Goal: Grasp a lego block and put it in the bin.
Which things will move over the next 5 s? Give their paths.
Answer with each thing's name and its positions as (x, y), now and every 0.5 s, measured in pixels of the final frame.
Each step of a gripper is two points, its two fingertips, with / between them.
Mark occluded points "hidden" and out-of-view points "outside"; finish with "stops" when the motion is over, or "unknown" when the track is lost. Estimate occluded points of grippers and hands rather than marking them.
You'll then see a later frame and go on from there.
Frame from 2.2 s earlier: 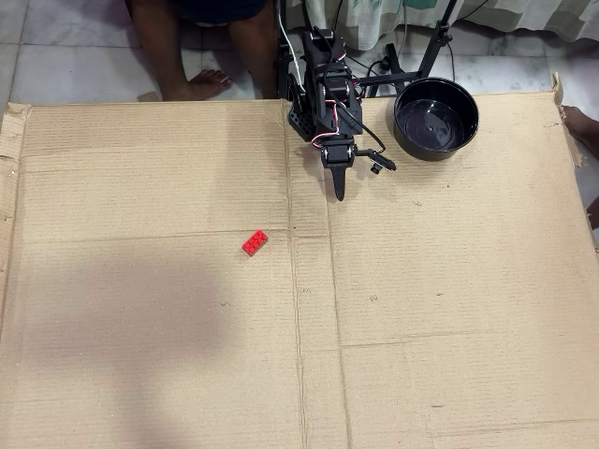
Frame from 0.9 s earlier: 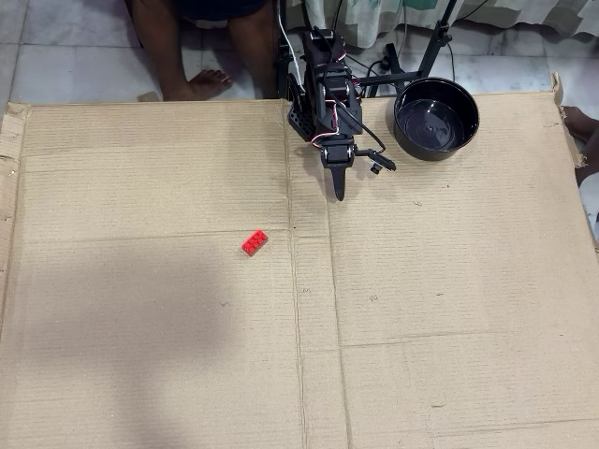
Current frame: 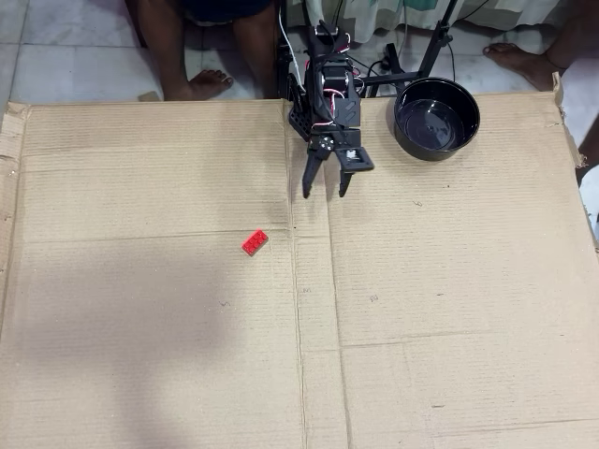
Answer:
red lego block: (255, 243) (255, 243) (255, 243) (254, 243) (254, 242) (253, 242) (256, 245) (275, 253) (318, 236) (392, 194) (437, 147)
gripper: (340, 199)/(309, 201) (325, 211)/(291, 204) (280, 243)/(254, 227) (263, 243)/(241, 224) (261, 254)/(238, 236) (264, 255)/(242, 237) (264, 258)/(257, 252) (277, 264)/(269, 258) (321, 248)/(311, 245) (404, 201)/(392, 204) (468, 132)/(458, 140)

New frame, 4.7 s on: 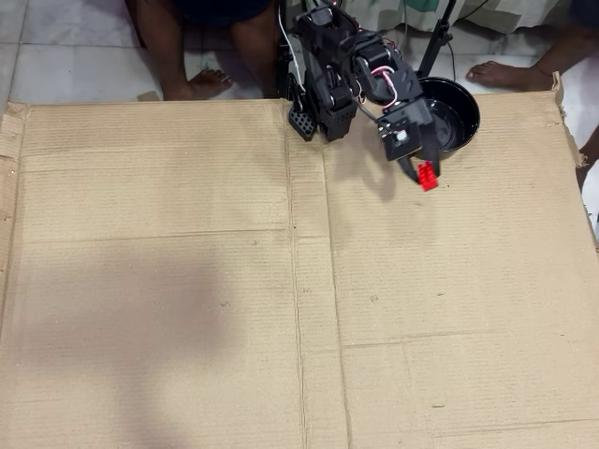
red lego block: (427, 175) (444, 128) (462, 81) (459, 78) (448, 90) (437, 103) (435, 106) stops
gripper: (437, 177)/(426, 182) (479, 98)/(471, 109) (475, 67)/(470, 78) (466, 73)/(462, 84) (460, 83)/(452, 104) (453, 118)/(440, 138) (413, 179)/(393, 189) (363, 206)/(343, 207) (353, 208)/(346, 208) (350, 202)/(350, 202) (348, 205)/(348, 205)

